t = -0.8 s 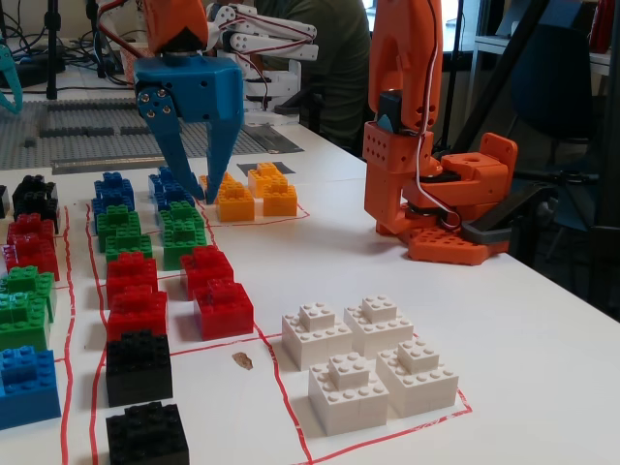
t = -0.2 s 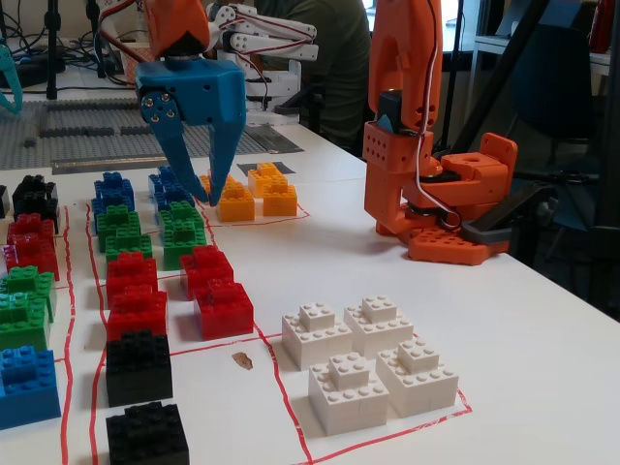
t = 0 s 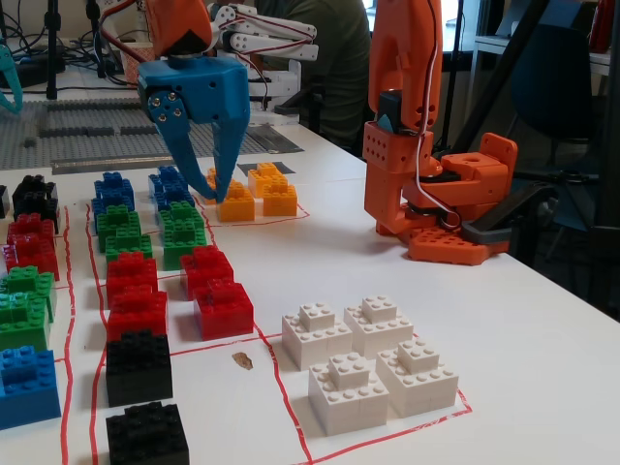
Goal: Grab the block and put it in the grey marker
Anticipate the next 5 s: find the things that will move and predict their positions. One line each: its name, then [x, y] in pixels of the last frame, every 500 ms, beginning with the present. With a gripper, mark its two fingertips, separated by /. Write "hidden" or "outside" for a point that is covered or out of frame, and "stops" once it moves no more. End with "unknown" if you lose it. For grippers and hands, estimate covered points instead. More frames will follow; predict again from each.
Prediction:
blue lego block: [169, 183] [169, 183] [169, 183] [169, 183] [169, 183] [169, 183] [169, 183] [170, 182] [177, 181] [177, 181] [167, 143]
gripper: [216, 203]/[216, 203] [195, 158]/[195, 158] [199, 123]/[196, 123] [201, 136]/[173, 137] [192, 148]/[155, 149] [189, 163]/[151, 166] [201, 181]/[165, 186] [203, 189]/[168, 195] [205, 193]/[180, 198] [202, 194]/[180, 198] [161, 136]/[134, 134]

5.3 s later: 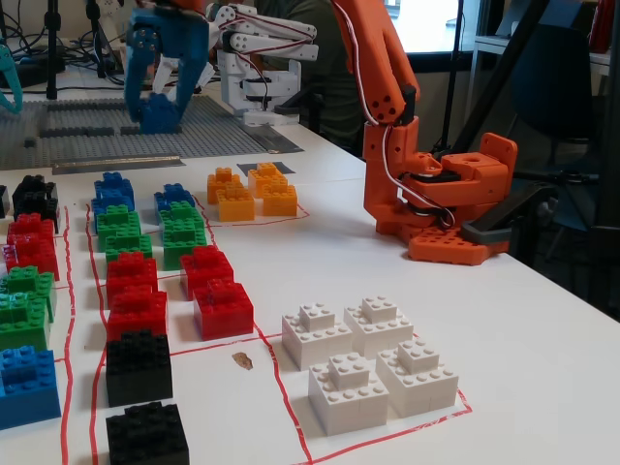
blue lego block: [159, 114] [238, 119] [259, 143] [266, 152] stops
gripper: [178, 129]/[154, 128] [250, 127]/[230, 127] [270, 151]/[251, 152] [278, 159]/[259, 160] [281, 160]/[245, 163] [275, 116]/[239, 116] [220, 152]/[216, 153] [200, 168]/[199, 168] [223, 186]/[223, 186] [217, 183]/[217, 183] [217, 183]/[217, 183]

